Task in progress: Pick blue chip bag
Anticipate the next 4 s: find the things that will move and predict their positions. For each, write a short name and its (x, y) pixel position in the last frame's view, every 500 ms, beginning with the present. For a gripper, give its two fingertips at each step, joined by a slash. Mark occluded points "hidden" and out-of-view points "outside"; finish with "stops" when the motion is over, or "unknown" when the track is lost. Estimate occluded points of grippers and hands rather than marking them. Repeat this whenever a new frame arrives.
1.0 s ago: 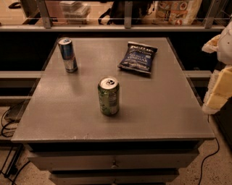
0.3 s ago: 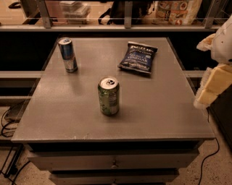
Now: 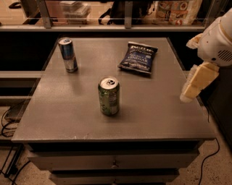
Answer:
blue chip bag: (138, 58) (138, 58) (138, 58) (138, 58) (138, 58) (138, 58) (138, 58) (133, 57) (133, 54)
robot gripper: (184, 99)/(188, 45) (170, 90)/(178, 41) (163, 87)/(173, 42) (152, 83)/(167, 44) (143, 79)/(161, 46) (138, 78)/(155, 49) (134, 77)/(152, 51) (135, 71)/(143, 60) (136, 64)/(138, 59)

